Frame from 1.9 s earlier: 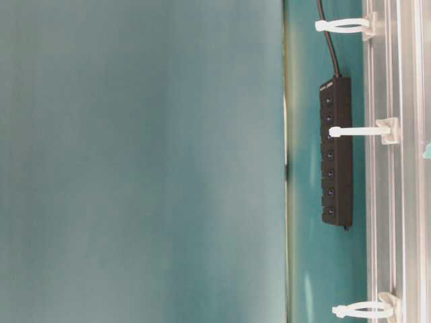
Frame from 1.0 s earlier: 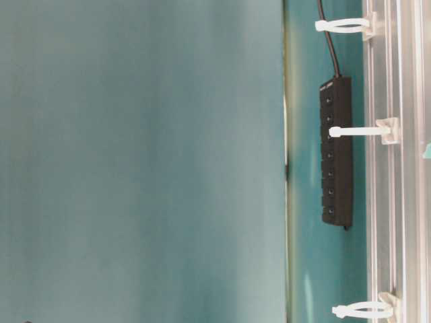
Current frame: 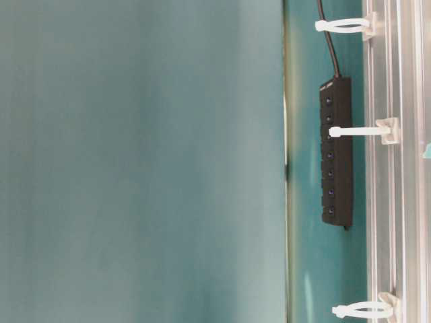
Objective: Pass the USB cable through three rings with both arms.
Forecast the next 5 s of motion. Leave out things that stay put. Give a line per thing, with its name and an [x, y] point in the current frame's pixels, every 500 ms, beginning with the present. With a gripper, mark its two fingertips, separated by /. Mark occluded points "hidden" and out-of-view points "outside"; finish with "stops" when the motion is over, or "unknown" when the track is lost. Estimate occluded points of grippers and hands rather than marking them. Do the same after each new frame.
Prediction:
right gripper: outside [263, 9]/[286, 0] [357, 28]/[404, 3] [396, 41]/[421, 17] [421, 52]/[430, 29] [425, 58]/[430, 36] [429, 64]/[430, 43] [430, 61]/[430, 47] [430, 54]/[430, 48] [430, 52]/[430, 48] [414, 38]/[415, 35]

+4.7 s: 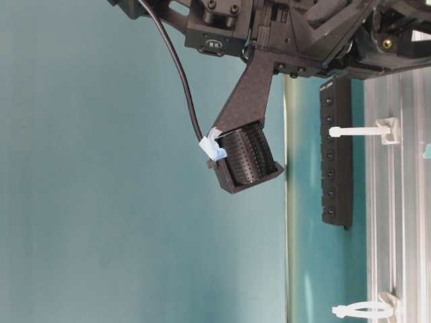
black USB cable: hidden hidden [370, 55] hidden hidden hidden hidden hidden [348, 13] [344, 20] [350, 25]
right gripper: [430, 52]/[430, 48] [402, 29]/[405, 26] [374, 7]/[379, 3] outside outside outside outside outside outside outside outside
left gripper: outside outside outside outside outside outside outside outside outside [119, 294]/[126, 298] [164, 234]/[173, 239]

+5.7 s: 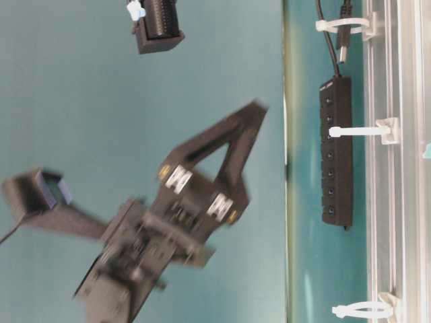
black USB cable: [344, 31] [342, 33] [341, 35] [340, 35] [340, 36] [341, 37] [337, 38] [327, 41] [318, 45] [314, 48] [312, 49]
right gripper: outside outside [356, 5]/[360, 2] [356, 6]/[360, 3] [356, 6]/[361, 3] [356, 6]/[361, 3] [343, 4]/[355, 2] [311, 2]/[340, 1] [293, 21]/[332, 14] [294, 53]/[329, 43] [306, 67]/[319, 62]
left gripper: [257, 102]/[265, 108] [305, 71]/[314, 78] [343, 45]/[352, 51] [343, 35]/[352, 41] [347, 37]/[356, 43] [351, 39]/[359, 46] [348, 44]/[356, 50] [334, 52]/[341, 58] [316, 62]/[323, 69] [304, 71]/[311, 79] [298, 73]/[307, 82]

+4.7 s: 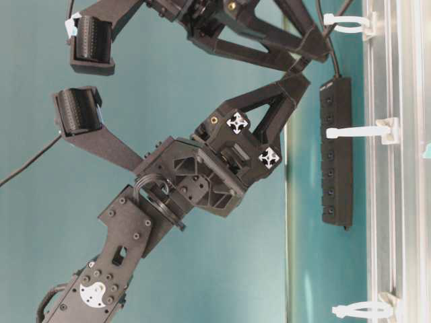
black USB cable: [312, 49] [312, 49] [315, 51] [325, 53] [356, 52] [366, 58] [367, 70] [362, 68] [364, 70] [363, 77] [361, 84]
right gripper: [296, 66]/[328, 56] [307, 67]/[319, 62] [314, 63]/[324, 59] [335, 54]/[340, 50] [367, 49]/[373, 44] [376, 56]/[382, 51] [380, 90]/[384, 84] [374, 79]/[379, 73] [376, 78]/[380, 72] [375, 91]/[380, 85] [373, 108]/[378, 102]
left gripper: [302, 74]/[308, 81] [297, 72]/[308, 83] [287, 90]/[299, 101] [260, 132]/[268, 141] [205, 166]/[214, 174] [171, 208]/[186, 219] [168, 228]/[183, 243] [167, 234]/[183, 249] [167, 236]/[182, 250] [191, 235]/[207, 250] [223, 235]/[239, 250]

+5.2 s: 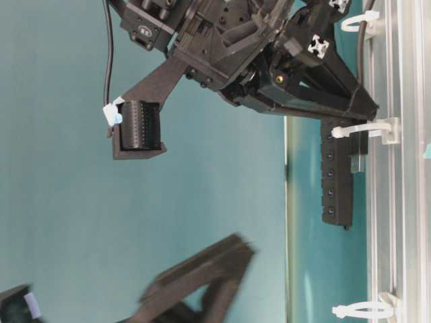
black USB cable: [360, 87] [361, 89] [361, 90] [362, 91] [362, 91] [357, 100] [350, 113] [346, 123] [343, 129] stops
right gripper: [372, 115]/[377, 109] [373, 117]/[378, 111] [373, 119]/[379, 113] [374, 121]/[379, 115] [373, 121]/[379, 115] [360, 121]/[377, 114] [332, 133]/[361, 127] [297, 179]/[322, 182] [302, 206]/[324, 211] [307, 212]/[314, 207] [310, 211]/[316, 206]
left gripper: [236, 235]/[253, 250] [282, 201]/[297, 214] [327, 168]/[340, 178] [364, 141]/[375, 149] [368, 140]/[376, 148] [365, 159]/[372, 167] [346, 192]/[354, 200] [303, 222]/[310, 230] [284, 231]/[291, 239] [286, 233]/[293, 241] [273, 233]/[284, 241]

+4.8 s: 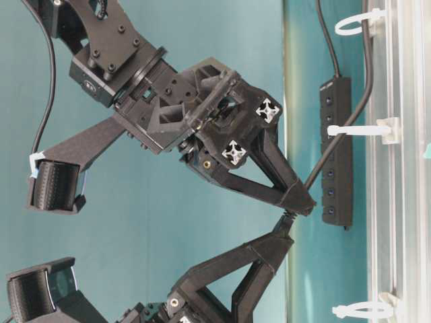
black USB cable: [343, 129] [343, 133] [359, 138] [370, 145] [378, 151] [374, 160] [374, 163] [377, 161] [379, 161] [381, 161] [383, 161]
right gripper: [307, 212]/[314, 207] [313, 210]/[320, 205] [346, 217]/[352, 212] [374, 219]/[380, 215] [392, 233]/[398, 229] [386, 253]/[391, 248] [383, 264]/[388, 259] [385, 282]/[390, 278] [384, 289]/[389, 284] [388, 292]/[393, 288] [380, 291]/[390, 294]
left gripper: [286, 233]/[293, 241] [256, 233]/[272, 241] [231, 291]/[242, 313] outside outside outside outside outside outside outside outside

